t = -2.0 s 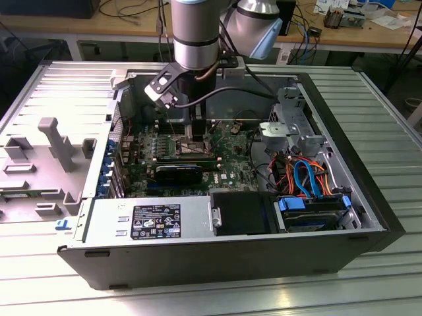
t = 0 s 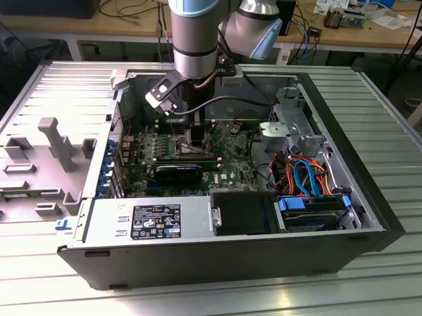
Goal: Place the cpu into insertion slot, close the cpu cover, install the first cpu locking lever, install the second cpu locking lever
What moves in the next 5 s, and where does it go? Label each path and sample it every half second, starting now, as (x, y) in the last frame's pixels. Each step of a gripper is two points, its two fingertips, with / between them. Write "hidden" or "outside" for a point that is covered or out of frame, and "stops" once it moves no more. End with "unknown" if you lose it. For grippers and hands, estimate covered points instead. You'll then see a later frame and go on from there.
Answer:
gripper: (197, 144)/(196, 131) (197, 145)/(196, 132) (195, 147)/(194, 134) (195, 149)/(194, 136) (194, 150)/(194, 137) stops

